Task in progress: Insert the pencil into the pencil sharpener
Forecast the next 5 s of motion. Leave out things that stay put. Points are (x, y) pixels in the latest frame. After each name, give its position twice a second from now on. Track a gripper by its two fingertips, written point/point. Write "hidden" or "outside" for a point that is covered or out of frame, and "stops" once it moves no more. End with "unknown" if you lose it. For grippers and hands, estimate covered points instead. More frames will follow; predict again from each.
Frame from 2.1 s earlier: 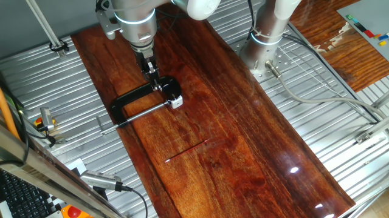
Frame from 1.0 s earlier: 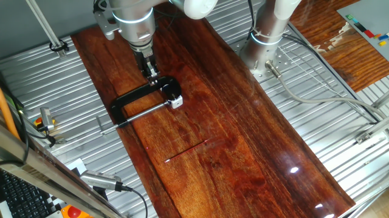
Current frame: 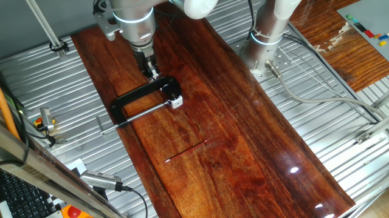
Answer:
gripper: (151, 80)/(151, 80) (155, 79)/(155, 79) (150, 90)/(150, 90) (144, 101)/(144, 101) (145, 100)/(145, 100) (152, 105)/(152, 105) (162, 122)/(162, 122) (165, 125)/(165, 125) (168, 130)/(168, 130) (176, 147)/(174, 145) (176, 146)/(174, 144)

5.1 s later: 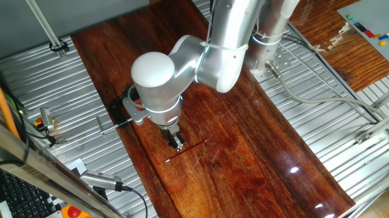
gripper: (176, 146)/(174, 144) (176, 146)/(174, 144) (176, 146)/(174, 144) (177, 143)/(174, 139) (179, 135)/(176, 131) (177, 139)/(174, 136) (177, 146)/(174, 142) (177, 146)/(174, 142) (180, 149)/(177, 145) (181, 157)/(179, 152) (181, 153)/(179, 148)

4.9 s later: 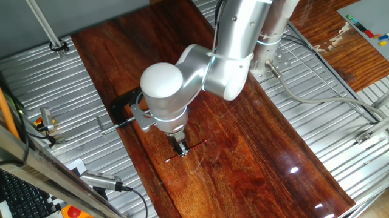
red pencil: (187, 151) (187, 151) (187, 151) (187, 151) (187, 151) (187, 151) (186, 150) (185, 150) (187, 146) (187, 144) (188, 142)
gripper: (181, 153)/(179, 148) (181, 154)/(178, 149) (180, 155)/(178, 150) (182, 154)/(180, 150) (183, 154)/(181, 150) (183, 156)/(181, 151) (182, 154)/(181, 153) (181, 153)/(180, 152) (185, 150)/(184, 150) (187, 147)/(185, 146) (187, 147)/(185, 146)

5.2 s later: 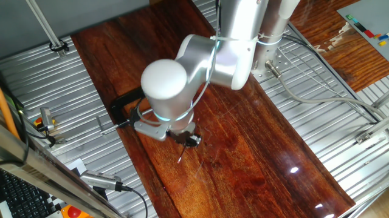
red pencil: (188, 141) (186, 133) (186, 128) (188, 131) (191, 133) (192, 135) (191, 135) (191, 134) (191, 133) stops
gripper: (187, 145)/(186, 144) (187, 137)/(186, 137) (186, 132)/(184, 132) (188, 133)/(186, 134) (192, 139)/(190, 139) (192, 139)/(191, 139) (192, 138)/(191, 139) (192, 138)/(191, 138) (193, 137)/(192, 137) stops

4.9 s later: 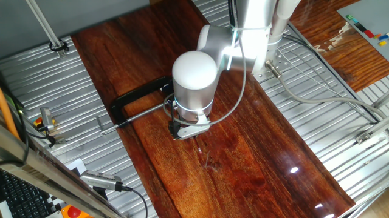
red pencil: (191, 131) (192, 130) (192, 129) (193, 129) (193, 128) (193, 128) (193, 128) (193, 128) (193, 128) (195, 129) (200, 129)
gripper: (194, 135)/(193, 136) (196, 133)/(195, 133) (196, 133)/(195, 133) (196, 133)/(195, 134) (197, 132)/(196, 133) (197, 133)/(196, 133) (197, 133)/(196, 134) (197, 133)/(196, 134) (196, 133)/(195, 133) (198, 132)/(197, 133) (204, 133)/(203, 133)

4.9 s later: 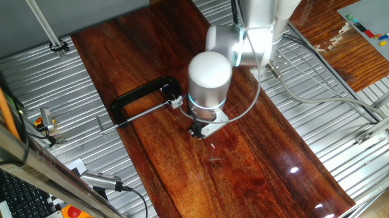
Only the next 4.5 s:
red pencil: (199, 129) (201, 129) (201, 129) (201, 128) (199, 126) (197, 124) (195, 122) (194, 120) (192, 118) (190, 116)
gripper: (203, 132)/(202, 133) (206, 133)/(205, 134) (206, 133)/(205, 134) (206, 133)/(205, 134) (203, 130)/(202, 131) (200, 128)/(199, 129) (198, 126)/(197, 127) (197, 124)/(196, 125) (196, 123)/(195, 124) (194, 120)/(193, 121)

